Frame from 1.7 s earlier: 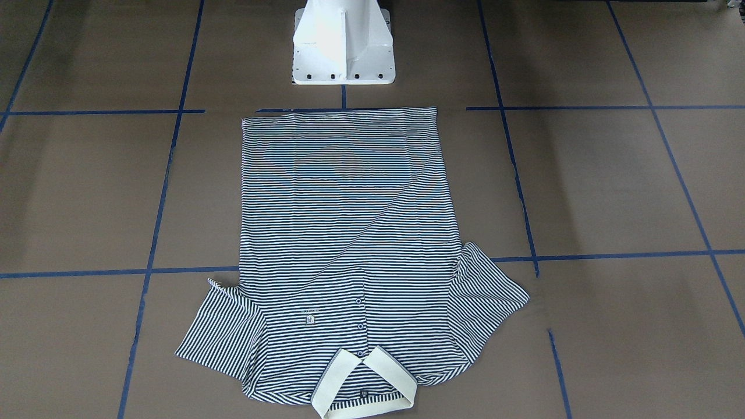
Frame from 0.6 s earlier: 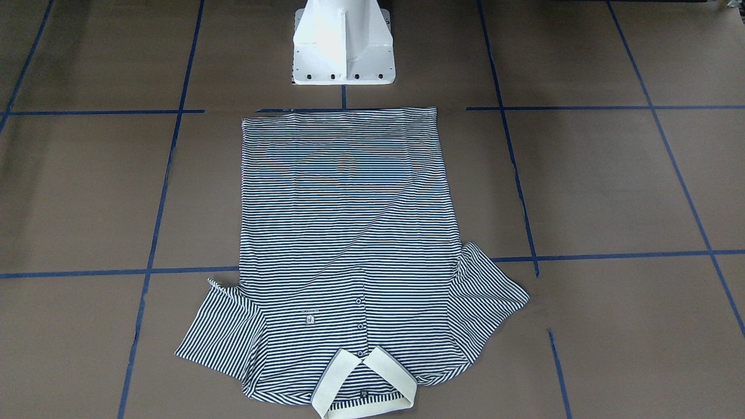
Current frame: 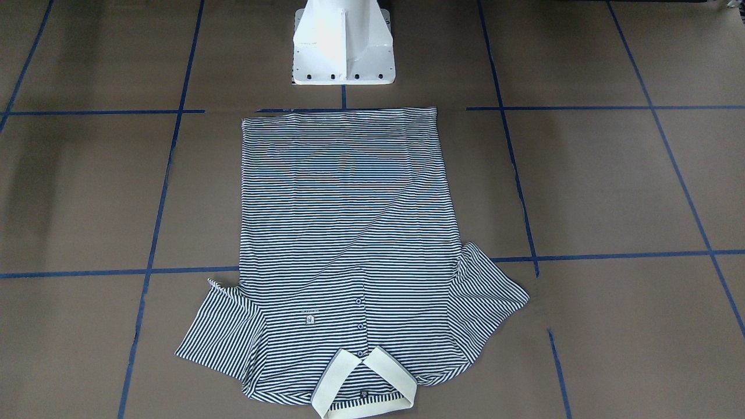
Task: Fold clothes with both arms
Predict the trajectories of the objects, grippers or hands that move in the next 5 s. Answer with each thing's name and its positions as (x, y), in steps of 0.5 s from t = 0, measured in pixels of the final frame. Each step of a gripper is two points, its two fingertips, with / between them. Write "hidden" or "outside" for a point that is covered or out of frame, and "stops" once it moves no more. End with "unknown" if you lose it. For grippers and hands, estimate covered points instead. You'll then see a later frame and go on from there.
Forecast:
robot's right gripper: outside (79, 327)/(18, 341) (180, 343)/(134, 351) (195, 347)/(162, 351) (195, 351)/(167, 353) (201, 350)/(174, 352) (199, 350)/(177, 352) (189, 353)/(188, 353) (228, 339)/(227, 339) (287, 330)/(286, 330) (292, 331)/(291, 330)

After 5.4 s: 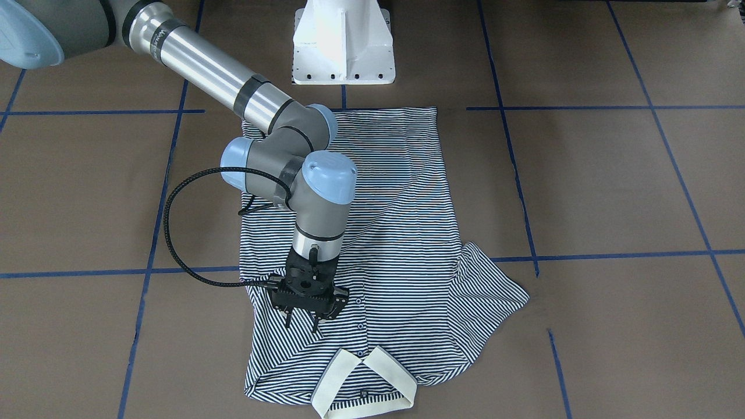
robot's left gripper: outside outside outside (670, 286)/(620, 267) (580, 298)/(544, 295) (546, 295)/(520, 294) (538, 292)/(514, 292) (533, 296)/(510, 295) (530, 298)/(512, 298) (520, 297)/(519, 296) (505, 294)/(504, 294)
robot's right gripper: (311, 331)/(290, 327) (330, 337)/(277, 336) (223, 367)/(157, 376) (55, 349)/outside (21, 327)/outside (17, 325)/outside stops

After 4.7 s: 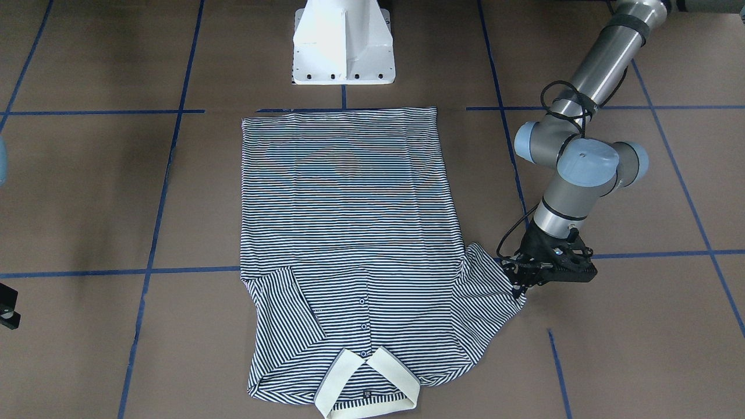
robot's left gripper: (516, 296)/(516, 296) (488, 296)/(487, 296) (444, 304)/(443, 304) (438, 305)/(421, 307) (442, 275)/(396, 273) (455, 203)/(410, 191) (464, 145)/(425, 134) (440, 119)/(414, 116) (439, 109)/(418, 109) stops
robot's right gripper: (14, 325)/outside (13, 324)/outside (14, 323)/outside (16, 323)/outside (60, 305)/outside (156, 208)/(107, 220) (236, 124)/(195, 132) (274, 101)/(237, 106) stops

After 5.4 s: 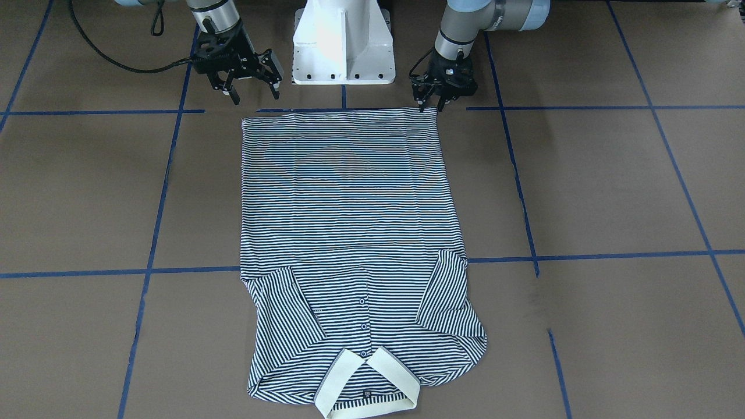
striped polo shirt: (353, 260) (353, 260) (353, 260) (353, 260) (353, 260) (353, 260) (353, 260) (352, 254) (345, 219) (338, 183) (339, 193)
robot's left gripper: (438, 111)/(421, 111) (437, 112)/(423, 112) (430, 112)/(429, 112) (422, 109)/(422, 109) (417, 108)/(416, 108) (417, 108)/(416, 108) (417, 108)/(416, 108) (416, 108)/(416, 108) (414, 88)/(413, 88) (418, 22)/(418, 22) (433, 61)/(432, 61)
robot's right gripper: (277, 99)/(240, 104) (277, 99)/(240, 104) (276, 102)/(239, 106) (268, 118)/(243, 119) (262, 125)/(240, 125) (260, 128)/(238, 127) (257, 130)/(240, 129) (247, 130)/(247, 130) (242, 109)/(242, 109) (219, 41)/(219, 41) (230, 73)/(229, 73)

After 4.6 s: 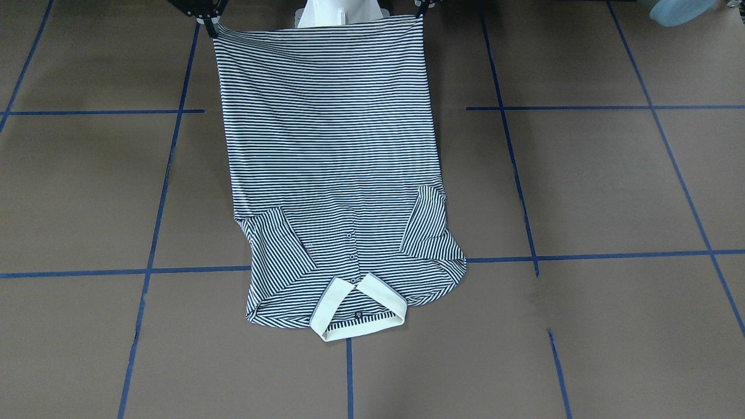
striped polo shirt: (338, 178) (340, 195) (342, 211) (343, 225) (345, 240) (346, 248) stops
robot's left gripper: (419, 20)/(418, 19) (437, 71)/(437, 71) (459, 144)/(459, 144) (473, 222)/(472, 222) (478, 263)/(477, 263) (486, 265)/(469, 265) (500, 236)/(455, 231) (482, 189)/(442, 183) (450, 174)/(430, 173) (442, 169)/(425, 168) (441, 170)/(428, 170)
robot's right gripper: (216, 37)/(216, 37) (231, 83)/(231, 83) (224, 157)/(224, 157) (231, 256)/(230, 256) (231, 289)/(230, 289) (233, 291)/(227, 291) (233, 294)/(190, 298) (174, 299)/(119, 311) (164, 301)/(108, 313) stops

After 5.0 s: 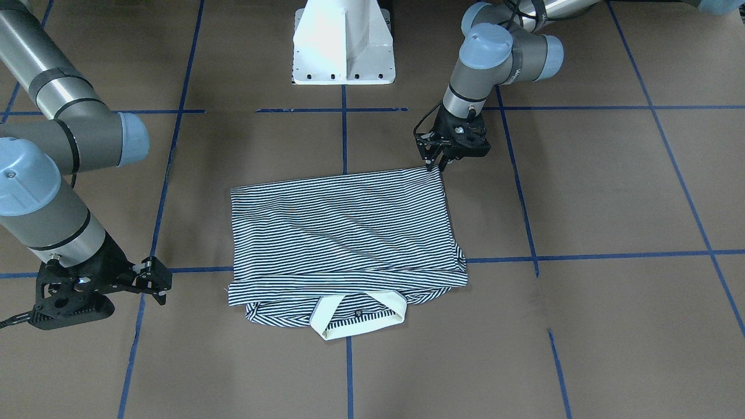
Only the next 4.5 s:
striped polo shirt: (346, 248) (364, 254) (382, 259) (401, 266) (427, 281) (453, 295) (471, 305) stops
robot's left gripper: (441, 170)/(428, 170) (436, 170)/(435, 170) (465, 191)/(464, 191) (542, 267)/(542, 267) (588, 372)/(587, 372) (622, 377)/(605, 376) (654, 370)/(600, 361) stops
robot's right gripper: (162, 302)/(106, 313) (162, 301)/(107, 313) (169, 302)/(114, 314) (173, 306)/(116, 318) (174, 306)/(118, 318) (189, 304)/(134, 316) (290, 309)/(239, 313) (364, 311)/(325, 308) (383, 303)/(350, 298) (386, 301)/(357, 296)

